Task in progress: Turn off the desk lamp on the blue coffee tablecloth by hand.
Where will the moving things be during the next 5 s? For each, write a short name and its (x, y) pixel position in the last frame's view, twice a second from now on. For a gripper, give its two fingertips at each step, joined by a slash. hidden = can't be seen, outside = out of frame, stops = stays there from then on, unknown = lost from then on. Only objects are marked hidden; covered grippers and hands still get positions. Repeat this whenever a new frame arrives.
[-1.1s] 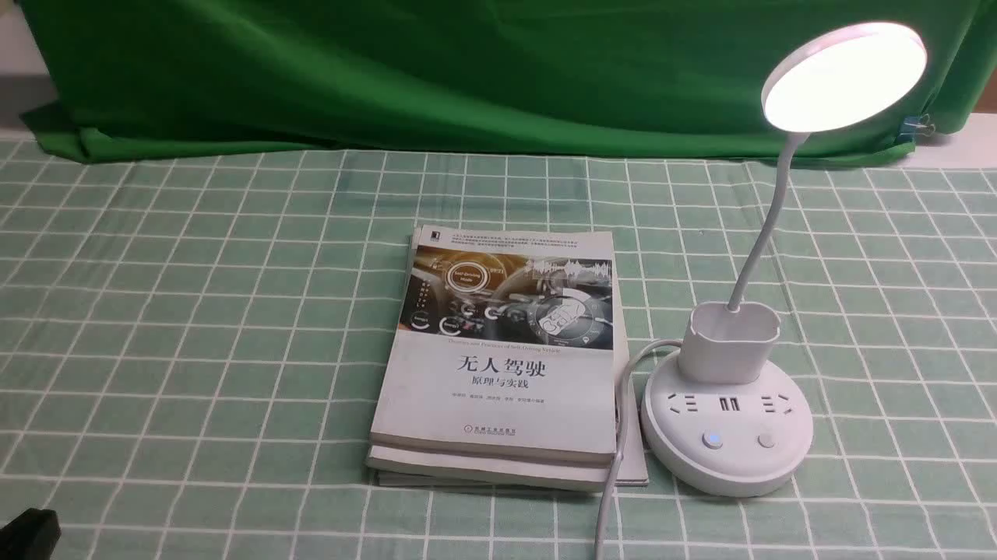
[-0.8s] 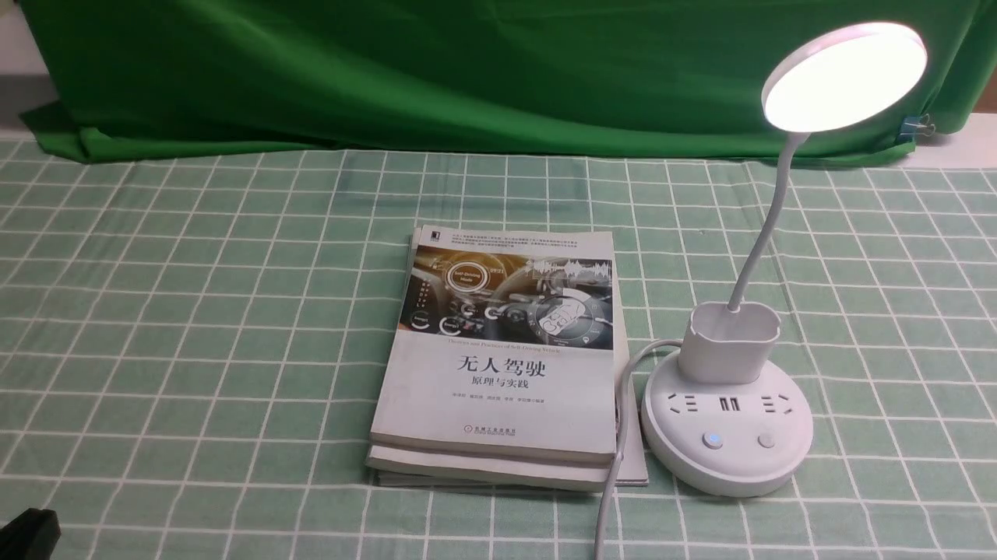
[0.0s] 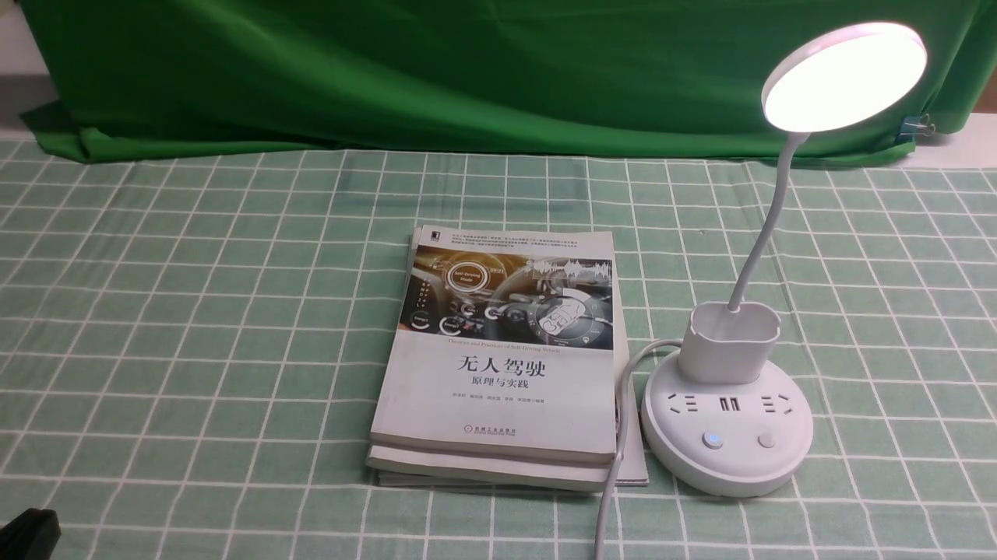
robot's right gripper: outside outside outside (935, 452)/(942, 451) (783, 461)/(788, 459) (784, 432)/(788, 431) (763, 435)/(767, 434) (767, 402)/(771, 401) (757, 424)/(761, 423) (781, 389)/(785, 388) (916, 432)/(922, 430)

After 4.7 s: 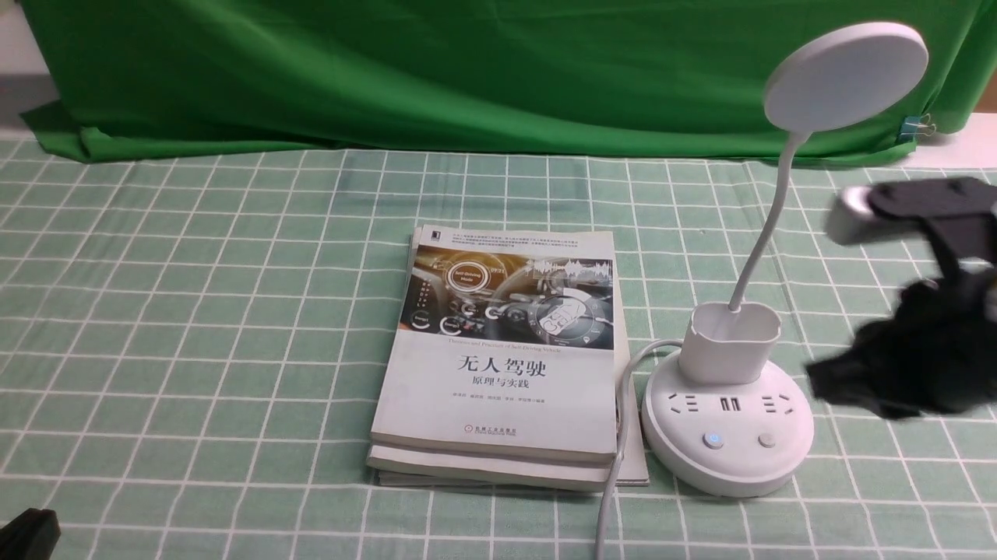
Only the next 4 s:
robot's right gripper: (838, 381)/(843, 380) (970, 418)/(978, 416) outside outside outside outside outside outside outside

